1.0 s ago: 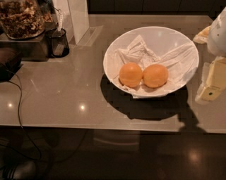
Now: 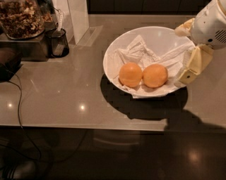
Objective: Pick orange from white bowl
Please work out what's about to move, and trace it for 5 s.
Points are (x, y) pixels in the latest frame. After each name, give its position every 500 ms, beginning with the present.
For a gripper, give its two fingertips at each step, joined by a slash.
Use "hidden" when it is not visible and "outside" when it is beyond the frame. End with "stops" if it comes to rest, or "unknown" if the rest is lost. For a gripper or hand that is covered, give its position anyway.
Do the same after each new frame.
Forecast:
robot gripper: (178, 84)/(176, 32) (176, 84)/(174, 32) (170, 83)/(171, 36) (164, 80)/(166, 40) (159, 75)/(160, 50) (154, 82)/(152, 52) (148, 85)/(145, 57) (147, 86)/(144, 58) (149, 87)/(145, 60) (150, 87)/(148, 63) (148, 85)/(147, 66)

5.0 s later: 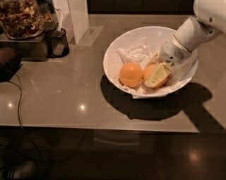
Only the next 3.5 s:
orange: (156, 76) (156, 77) (158, 73) (161, 67) (165, 63) (175, 60) (188, 60) (197, 59)
robot gripper: (148, 85)/(147, 66) (148, 85)/(147, 66) (150, 81)/(149, 63) (152, 76)/(152, 57) (156, 71)/(155, 52) (165, 70)/(165, 48) (176, 70)/(178, 46) (184, 70)/(186, 45)

